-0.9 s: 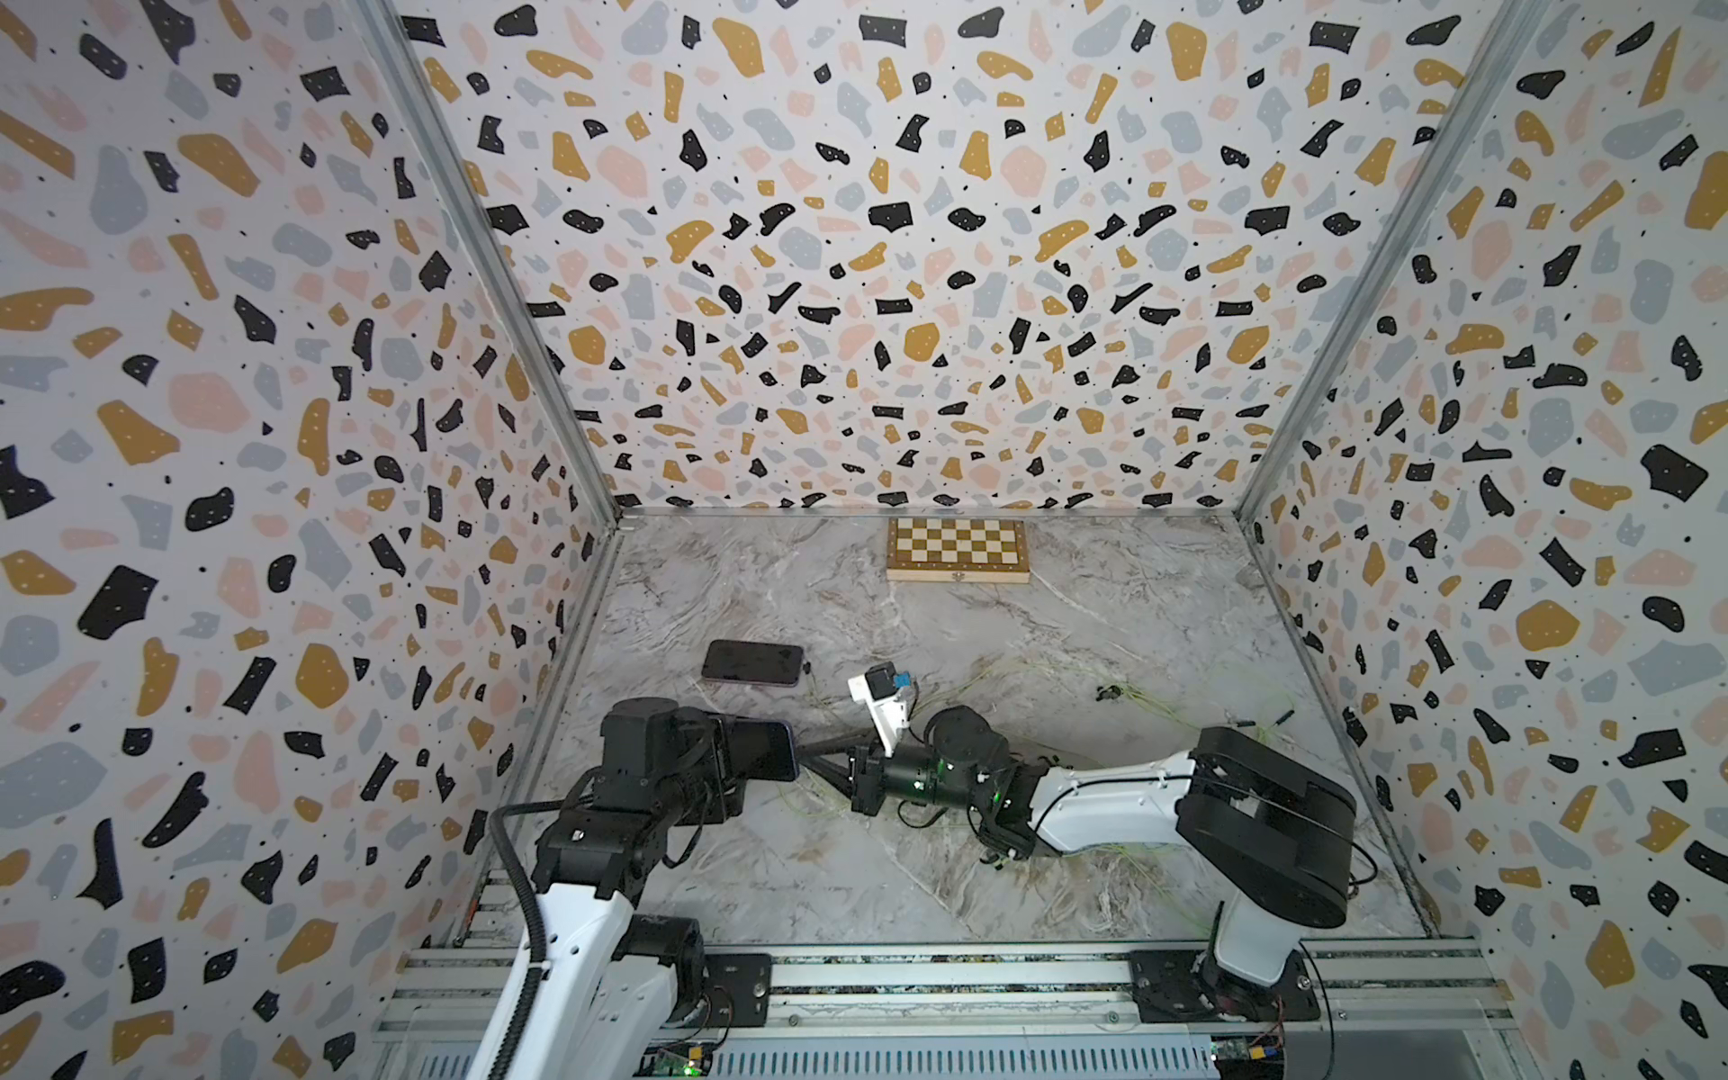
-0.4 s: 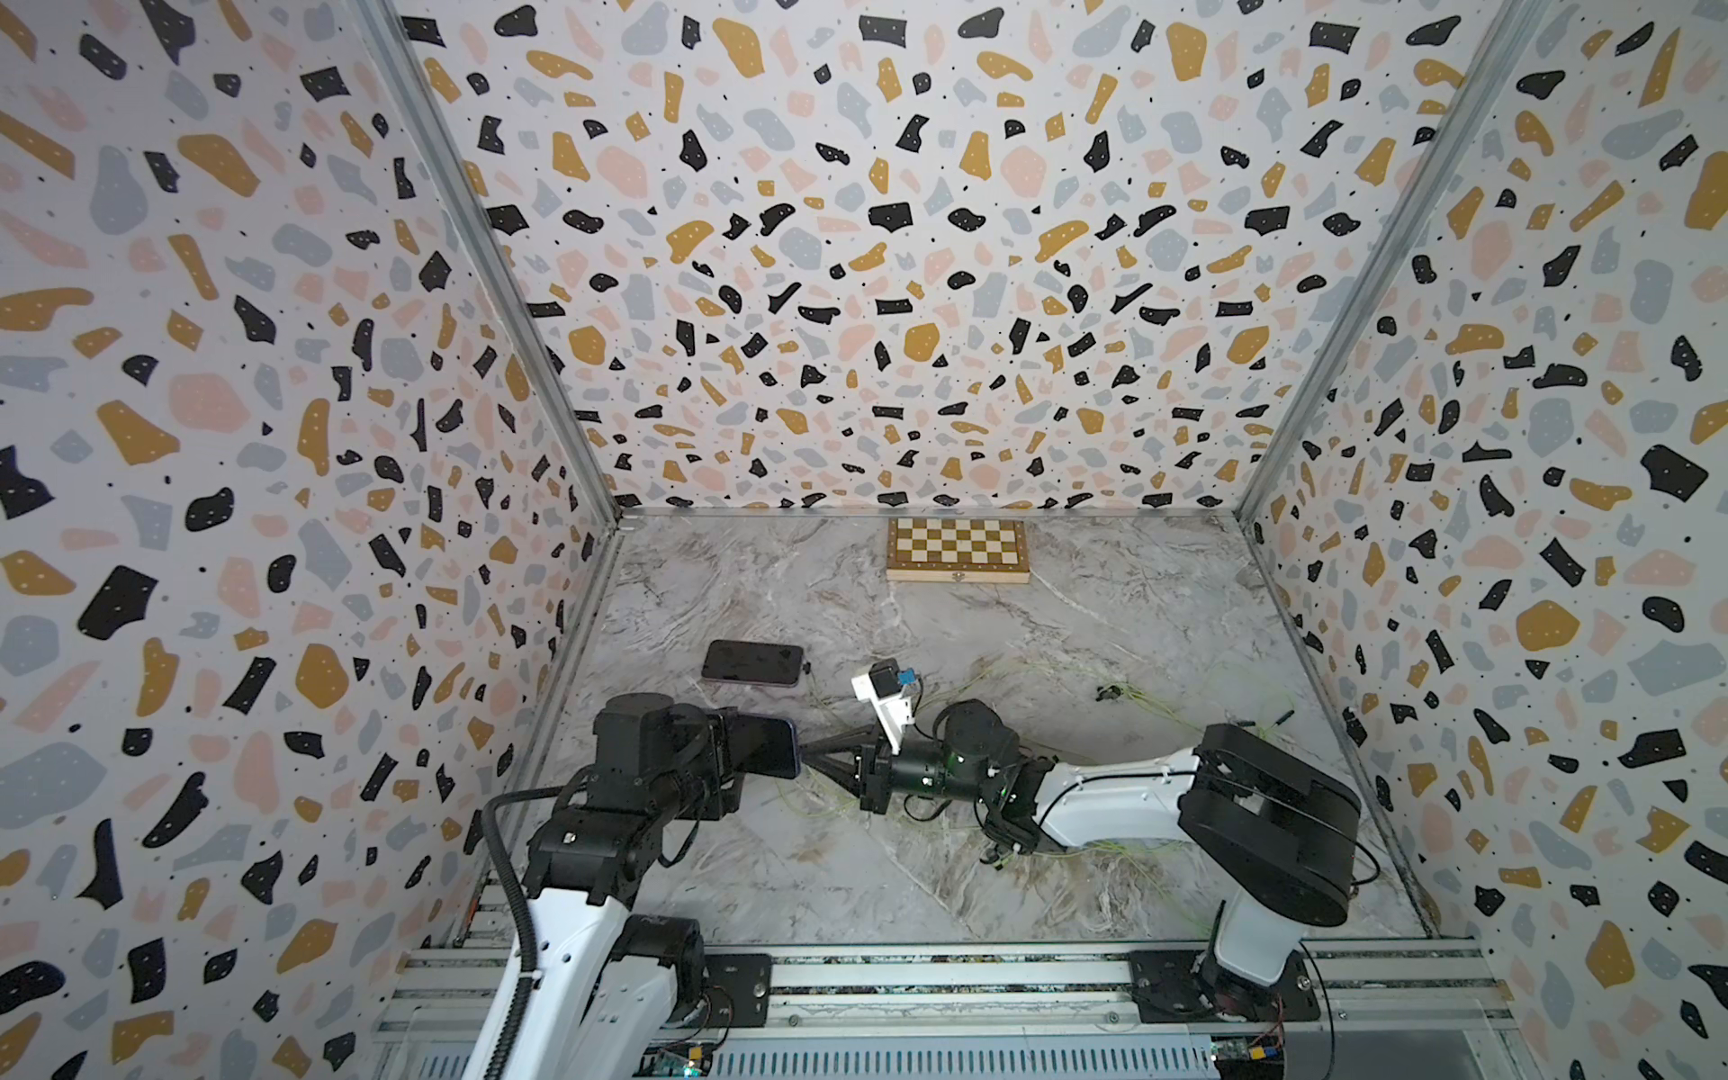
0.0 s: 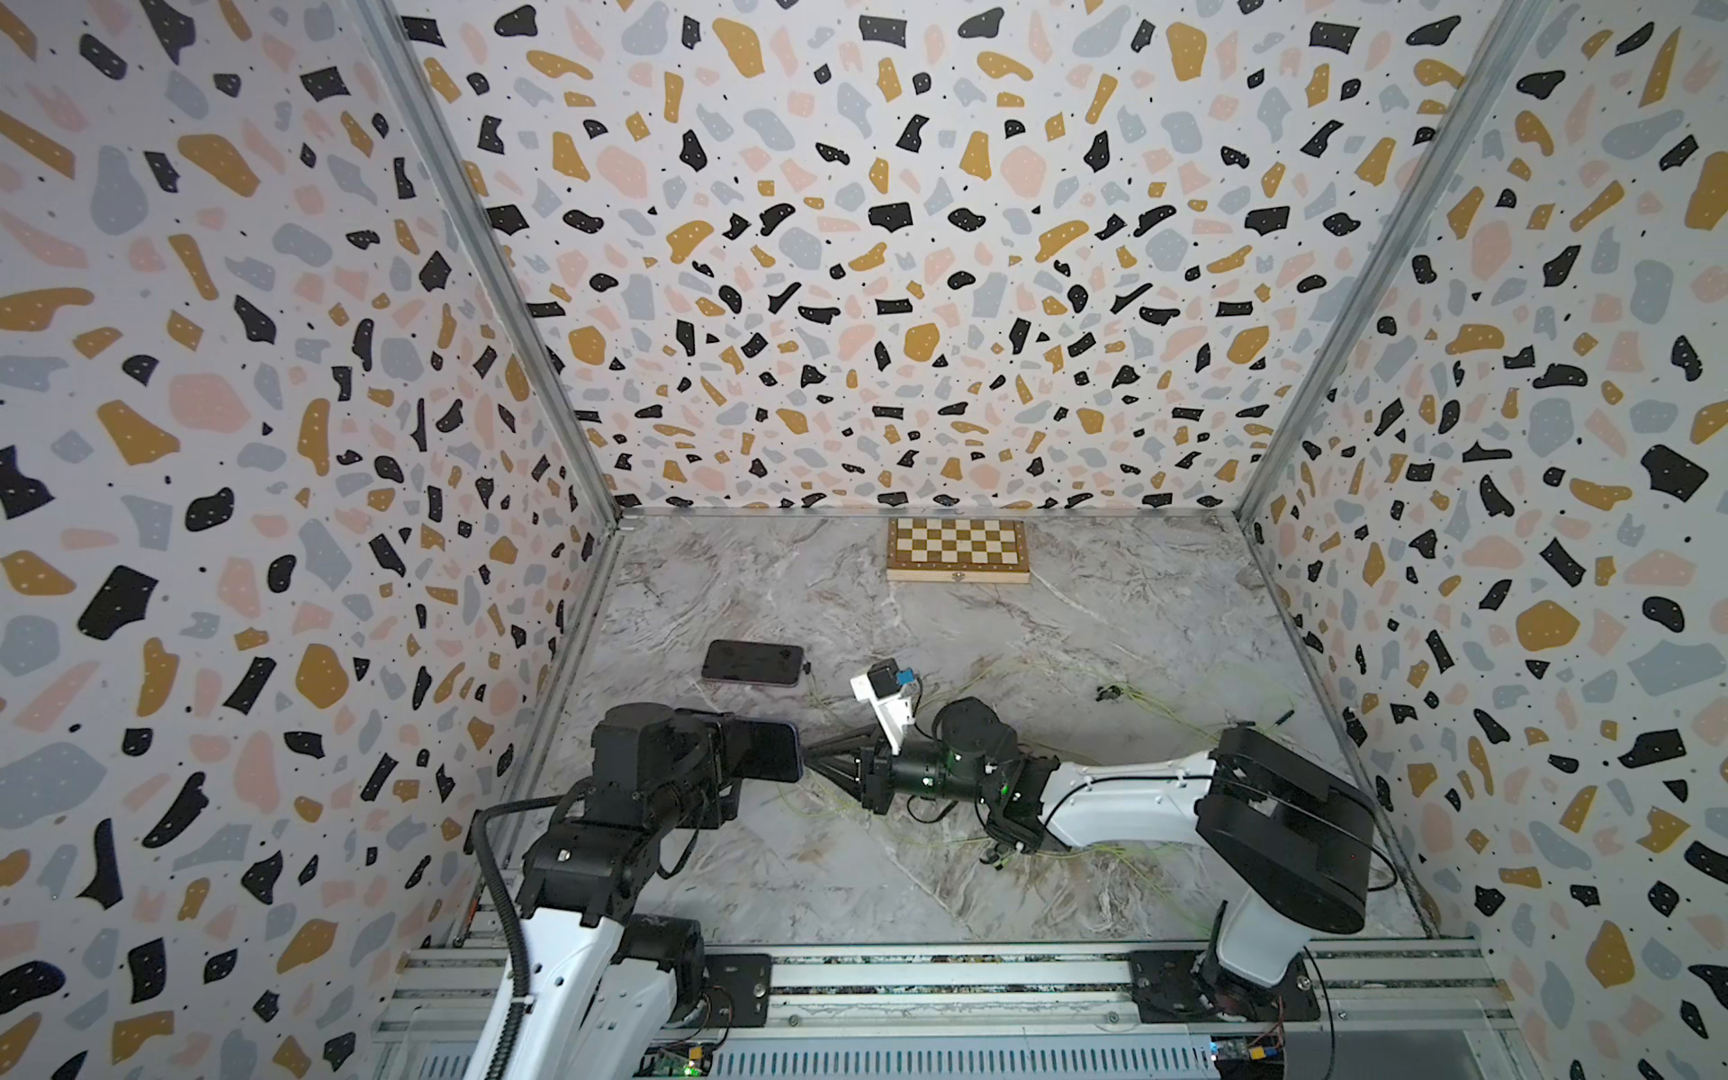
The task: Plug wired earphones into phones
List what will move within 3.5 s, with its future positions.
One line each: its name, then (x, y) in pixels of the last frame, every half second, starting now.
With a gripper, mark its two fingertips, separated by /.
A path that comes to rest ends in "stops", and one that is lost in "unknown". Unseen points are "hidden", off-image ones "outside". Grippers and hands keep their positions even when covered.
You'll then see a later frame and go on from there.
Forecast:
black smartphone: (737, 748) (724, 788) (713, 842) stops
left gripper: (732, 780)/(732, 718) (716, 821)/(718, 759) (699, 875)/(705, 815) (680, 869)/(687, 803) (643, 817)/(657, 773) (609, 753)/(632, 730) (629, 727)/(662, 710) (651, 710)/(686, 699)
right gripper: (805, 759)/(805, 748) (840, 772)/(867, 729) (967, 699)/(1012, 675) (1025, 678)/(1076, 668) (1081, 654)/(1129, 660) (1149, 665)/(1188, 672) (1140, 670)/(1183, 673) (1120, 670)/(1164, 675)

